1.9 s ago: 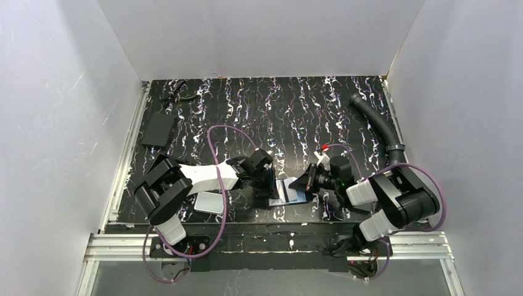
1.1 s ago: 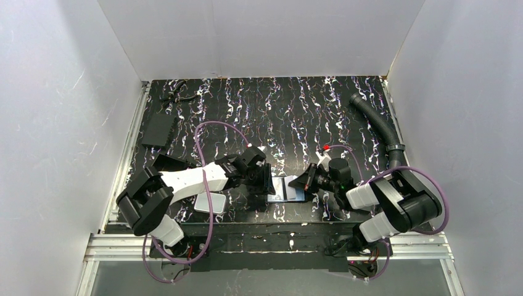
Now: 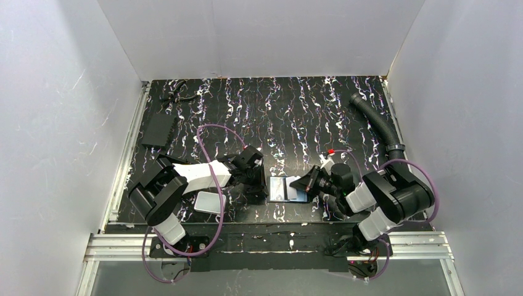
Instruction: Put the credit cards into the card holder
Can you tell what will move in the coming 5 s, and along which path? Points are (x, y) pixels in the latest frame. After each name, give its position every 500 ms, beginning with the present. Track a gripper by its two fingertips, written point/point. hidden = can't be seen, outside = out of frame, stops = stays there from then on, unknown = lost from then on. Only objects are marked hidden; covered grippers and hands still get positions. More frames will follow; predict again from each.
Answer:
black card holder with clear sleeves: (289, 189) (289, 188) (291, 184) (296, 187) (302, 190) stops
grey credit card with black stripe: (295, 188) (292, 187) (293, 183) (298, 187) (303, 191) (304, 191) (306, 192) (306, 192) (306, 192) (302, 192) (298, 192)
robot's left gripper: (268, 193)/(268, 193) (269, 194)/(269, 194) (270, 195)/(270, 195) (272, 196)/(272, 195) (280, 194)/(280, 194) (281, 194)/(281, 194) (278, 195)/(279, 195) (277, 197)/(278, 197) (280, 198)/(281, 197) stops
robot's right gripper: (291, 184)/(291, 184) (288, 184)/(288, 184) (286, 176)/(292, 177) (289, 182)/(300, 181) (286, 186)/(300, 183) (287, 188)/(307, 183) (288, 183)/(305, 185) (296, 184)/(314, 183) (294, 186)/(309, 186) (288, 190)/(300, 190) (286, 190)/(298, 190)

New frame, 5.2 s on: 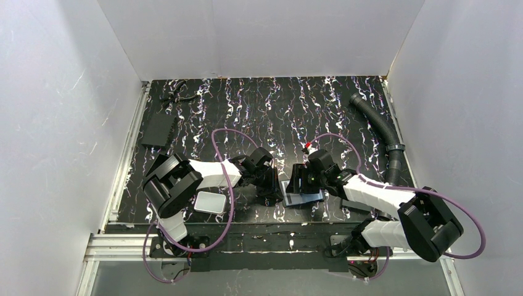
grey credit card with black stripe: hidden hidden (186, 182) (186, 182) (186, 182) (188, 182) (190, 181) (193, 180) (194, 180) (194, 178) (190, 146)
robot's left gripper: (281, 197)/(282, 197) (239, 176)/(254, 176) (174, 172)/(198, 170) (174, 173)/(197, 176) (182, 179)/(202, 181) (187, 179)/(202, 180) (190, 177)/(199, 178) (191, 177)/(194, 177) (190, 176)/(190, 176) (181, 167)/(181, 167) (211, 144)/(211, 144)
robot's right gripper: (286, 190)/(298, 190) (286, 189)/(304, 187) (276, 183)/(293, 180) (270, 181)/(286, 176) (269, 183)/(284, 177) (271, 181)/(286, 175) (271, 181)/(286, 175) (271, 180)/(286, 175) (271, 180)/(286, 175) (276, 181)/(292, 176) (270, 171)/(285, 168)

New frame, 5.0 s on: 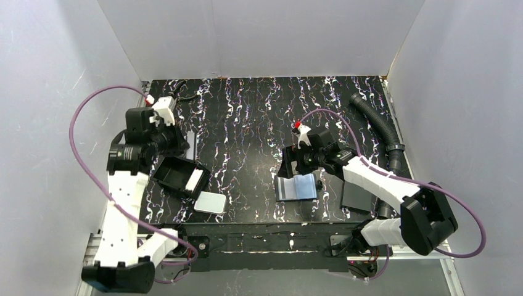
grey credit card with black stripe: (190, 146) (248, 154) (266, 155) (270, 160) (282, 181) (284, 188) stops
robot's left gripper: (189, 144)/(189, 144) (252, 158)/(252, 158) (260, 156)/(261, 156) (264, 159)/(264, 159) (273, 179)/(273, 179) (288, 188)/(288, 188) (287, 192)/(287, 192) (292, 190)/(292, 190) (289, 192)/(289, 192) (290, 189)/(290, 189) (290, 187)/(290, 187)
robot's right gripper: (278, 174)/(295, 169) (266, 162)/(271, 165) (272, 160)/(272, 160) (272, 161)/(272, 162) (304, 179)/(316, 181) (313, 187)/(319, 188) (311, 188)/(313, 188) stops

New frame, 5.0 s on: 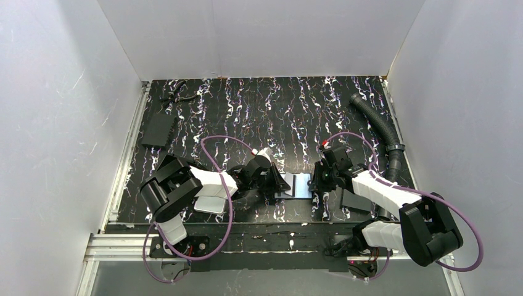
black card holder with clear sleeves: (293, 186) (292, 186) (291, 186) (291, 186) (287, 185) (283, 185) stops
robot's left gripper: (289, 187)/(289, 187) (289, 186)/(289, 186) (290, 189)/(295, 188) (289, 186)/(303, 185) (285, 187)/(302, 187) (280, 185)/(298, 187) (272, 177)/(289, 180) (274, 182)/(288, 185) (284, 183)/(297, 185) (287, 184)/(301, 186) (286, 184)/(302, 186)

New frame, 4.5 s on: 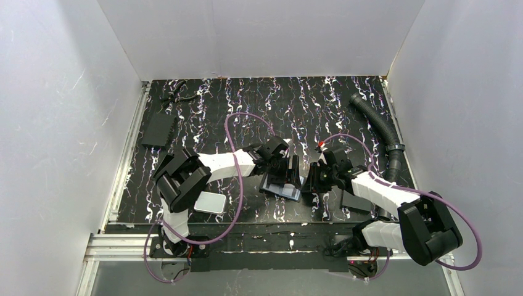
black card holder with clear sleeves: (283, 186) (283, 186) (283, 186) (284, 186) (284, 186) (284, 186) (282, 185) (276, 183) (271, 183) (268, 184) (267, 186)
robot's left gripper: (287, 184)/(300, 186) (289, 184)/(304, 185) (279, 177)/(295, 181) (249, 191)/(267, 193) (249, 194)/(266, 195) (249, 195)/(266, 195) (249, 194)/(266, 194) (249, 191)/(265, 191) (245, 191)/(261, 191) (240, 192)/(255, 191) (237, 192)/(252, 191)
robot's right gripper: (302, 190)/(306, 190) (302, 189)/(307, 190) (301, 187)/(314, 189) (291, 177)/(313, 177) (301, 181)/(311, 180) (301, 183)/(312, 182) (304, 182)/(304, 182) (289, 170)/(290, 170) (270, 174)/(271, 174) (252, 174)/(253, 174) (241, 181)/(252, 181)

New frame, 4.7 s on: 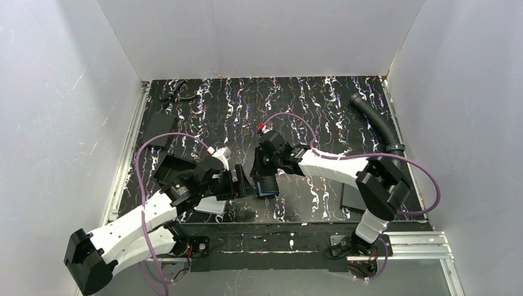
robot's left gripper: (240, 192)/(255, 191) (237, 192)/(252, 191) (234, 192)/(249, 191) (227, 194)/(242, 192) (218, 196)/(233, 193) (218, 194)/(233, 191) (230, 192)/(245, 188) (246, 189)/(263, 186) (251, 183)/(262, 183) (254, 186)/(258, 186) (253, 187)/(258, 187)
robot's right gripper: (251, 175)/(252, 175) (242, 182)/(253, 181) (248, 181)/(266, 173) (254, 196)/(272, 182) (256, 194)/(268, 186) (265, 186)/(265, 186) (256, 192)/(267, 187) (281, 174)/(292, 174) (279, 179)/(287, 180) (276, 180)/(283, 181) (268, 184)/(270, 184)

